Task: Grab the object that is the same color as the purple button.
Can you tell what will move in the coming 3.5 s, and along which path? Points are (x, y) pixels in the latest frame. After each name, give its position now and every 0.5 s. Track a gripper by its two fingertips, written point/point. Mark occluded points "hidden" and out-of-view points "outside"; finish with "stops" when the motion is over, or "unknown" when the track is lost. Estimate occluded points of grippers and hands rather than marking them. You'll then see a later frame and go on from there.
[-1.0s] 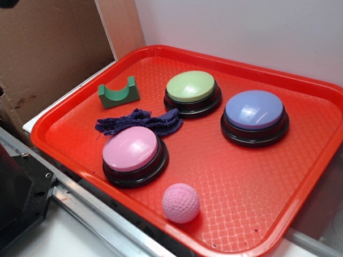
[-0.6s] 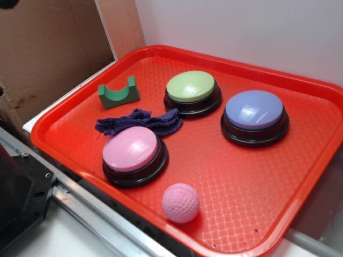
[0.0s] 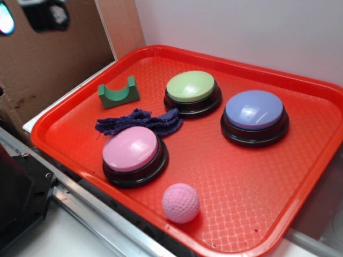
dark purple cloth: (139, 123) (139, 123) (139, 123) (141, 123) (143, 123) (145, 122) (139, 115) (119, 98)
robot's right gripper: (15, 34)/(59, 31) (63, 85)/(109, 66) (93, 120)/(134, 100) (107, 133)/(145, 116) (113, 136)/(146, 121) (120, 135)/(139, 127) (120, 127)/(131, 123) (104, 89)/(116, 86)

